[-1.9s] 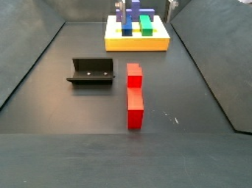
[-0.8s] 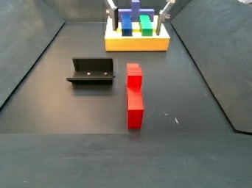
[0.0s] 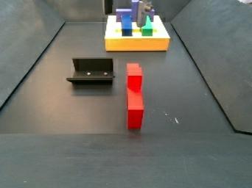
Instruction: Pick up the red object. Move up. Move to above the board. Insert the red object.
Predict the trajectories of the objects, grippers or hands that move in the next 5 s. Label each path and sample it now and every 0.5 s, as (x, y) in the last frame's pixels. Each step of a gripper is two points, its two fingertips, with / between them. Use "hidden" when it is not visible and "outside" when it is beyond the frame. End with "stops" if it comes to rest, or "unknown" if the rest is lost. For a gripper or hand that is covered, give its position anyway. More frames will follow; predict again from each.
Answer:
red pronged block: (135, 96) (135, 96) (135, 96) (135, 96) (135, 96) (135, 96) (135, 96) (135, 96) (133, 94) (135, 92) (134, 90)
gripper: (108, 12)/(138, 24) (108, 7)/(127, 20) (110, 3)/(116, 17) (123, 24)/(125, 42) (134, 53)/(133, 73) (136, 67)/(135, 88) (134, 71)/(132, 92) (134, 71)/(133, 93) (133, 74)/(132, 84) (134, 72)/(134, 81) (133, 70)/(133, 79)

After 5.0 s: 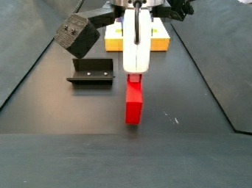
red pronged block: (134, 90) (135, 82) (139, 39) (143, 10) hidden hidden hidden hidden hidden hidden hidden
gripper: (133, 70)/(133, 79) (134, 61)/(134, 70) (138, 13)/(139, 19) outside outside outside outside outside outside outside outside

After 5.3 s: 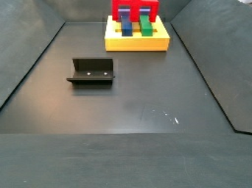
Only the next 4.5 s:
red pronged block: (135, 6) (135, 6) (136, 6) (136, 6) (136, 6) (136, 7) (138, 10) (139, 13) (137, 17) (137, 19)
gripper: outside outside outside outside outside outside (132, 0)/(143, 1) (133, 3)/(143, 4) (132, 7)/(142, 8) (131, 10)/(141, 10)

